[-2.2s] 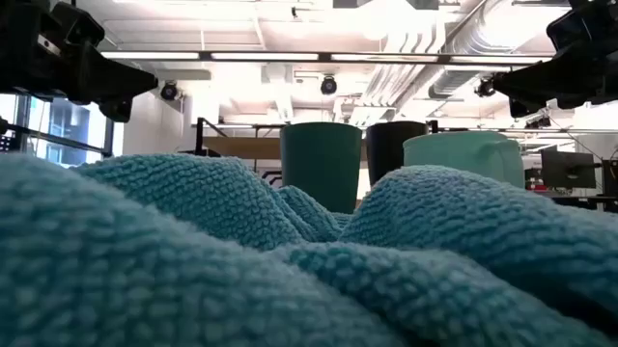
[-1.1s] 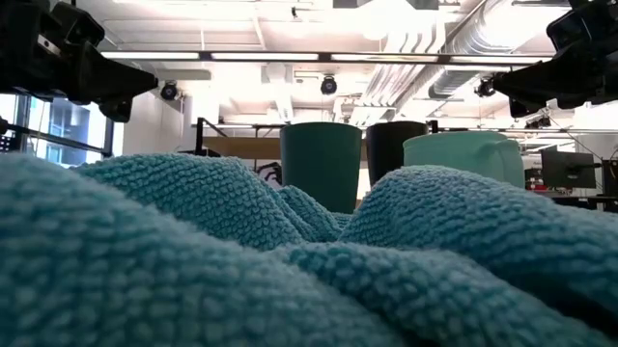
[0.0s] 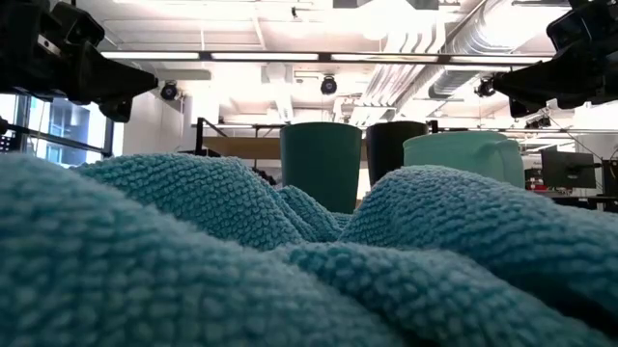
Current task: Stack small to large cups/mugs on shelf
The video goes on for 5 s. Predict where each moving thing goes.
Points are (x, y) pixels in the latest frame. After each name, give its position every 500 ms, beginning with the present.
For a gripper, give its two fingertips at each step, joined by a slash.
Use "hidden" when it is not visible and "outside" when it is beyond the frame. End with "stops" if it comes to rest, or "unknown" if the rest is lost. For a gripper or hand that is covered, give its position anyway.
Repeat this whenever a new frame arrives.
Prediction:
robot's left gripper: (156, 82)/(154, 79) (156, 82)/(154, 79) (156, 82)/(154, 79) (156, 82)/(154, 79) (156, 82)/(154, 79) (156, 82)/(154, 79) (152, 36)/(149, 32) outside outside outside outside
robot's right gripper: (497, 100)/(490, 103) (497, 100)/(490, 103) (497, 100)/(490, 103) (497, 100)/(490, 103) (497, 100)/(490, 103) (497, 100)/(490, 103) (495, 102)/(488, 103) (496, 21)/(489, 31) outside outside outside

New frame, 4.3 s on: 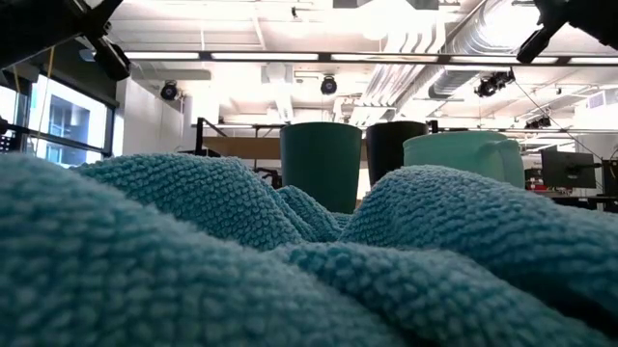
robot's left gripper: outside outside outside (154, 16)/(151, 11) (150, 7)/(147, 1) (149, 13)/(146, 7) (150, 19)/(148, 14) (152, 28)/(149, 23) (153, 33)/(151, 28) stops
robot's right gripper: outside outside outside/(461, 1) (487, 38)/(487, 45) (476, 79)/(478, 85) (415, 105)/(421, 111) (417, 112)/(424, 117) (413, 110)/(425, 121) (410, 132)/(426, 142) (410, 142)/(427, 152) (409, 145)/(425, 153)

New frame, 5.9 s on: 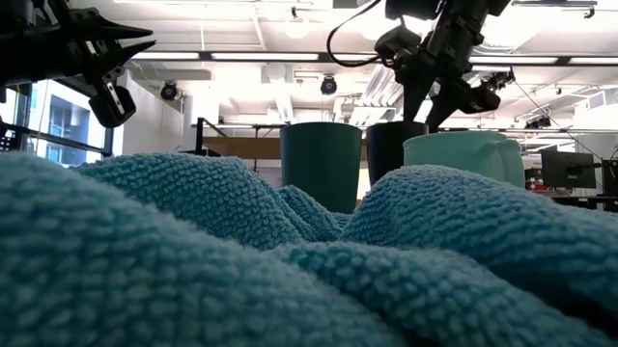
black cup: (397, 169) (397, 169) (396, 169) (392, 168) (379, 167) (379, 167) (379, 167) (383, 159) (387, 147) (386, 107) (384, 67)
robot's right gripper: (403, 143)/(419, 152) (409, 146)/(424, 154) (407, 145)/(422, 153) (401, 153)/(417, 162) (386, 164)/(402, 174) (384, 152)/(399, 163) (387, 154)/(403, 164) (397, 158)/(410, 166) (403, 162)/(404, 162) (404, 132)/(404, 132) (404, 72)/(404, 72)

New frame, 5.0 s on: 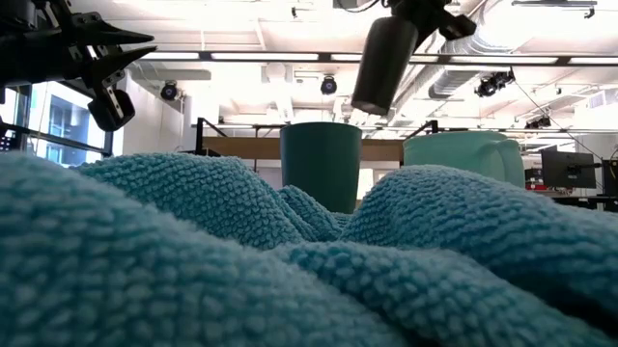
black cup: (384, 65) (387, 59) (387, 73) (386, 91) (382, 98) (374, 101) (375, 102) (377, 101) (377, 99) (380, 94) (384, 107)
robot's right gripper: (405, 70)/(405, 70) (409, 60)/(409, 60) (400, 85)/(400, 85) (408, 94)/(408, 94) (400, 99)/(400, 99) (390, 103)/(390, 103) (391, 103)/(391, 103) (393, 101)/(393, 101) (393, 100)/(393, 100) (396, 93)/(396, 93) (400, 108)/(400, 108)

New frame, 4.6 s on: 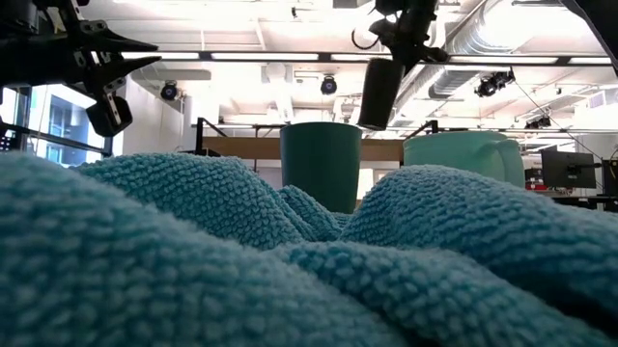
black cup: (380, 93) (385, 110) (385, 109) (384, 108) (384, 107) (384, 108) (382, 109) stops
robot's right gripper: (395, 95)/(395, 95) (401, 111)/(401, 111) (399, 107)/(399, 107) (399, 107)/(399, 107) (397, 107)/(399, 107) (396, 106)/(400, 107) (390, 105)/(395, 107) (388, 105)/(392, 106) (385, 88)/(389, 90) (392, 45)/(395, 49) outside

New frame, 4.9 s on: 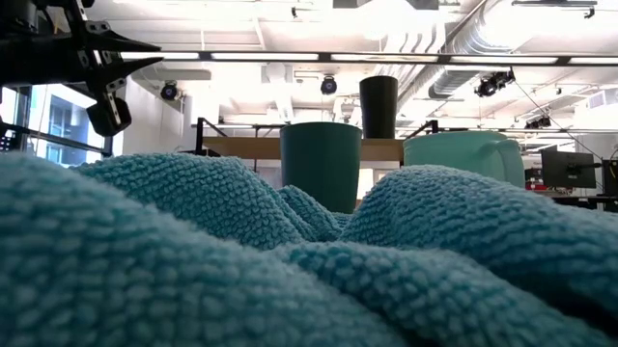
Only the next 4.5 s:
robot's left gripper: (162, 56)/(161, 51) (148, 40)/(146, 34) (147, 39)/(145, 33) (141, 48)/(139, 42) (141, 48)/(139, 42) (145, 50)/(143, 44) (147, 51)/(145, 46) (154, 88)/(153, 83) (183, 84)/(182, 79) (231, 89)/(230, 84)
robot's right gripper: outside/(408, 0) outside outside outside (422, 17)/(422, 23) (472, 72)/(472, 78) (499, 109)/(500, 114) (495, 110)/(497, 114) (488, 110)/(490, 114) (488, 110)/(491, 114)

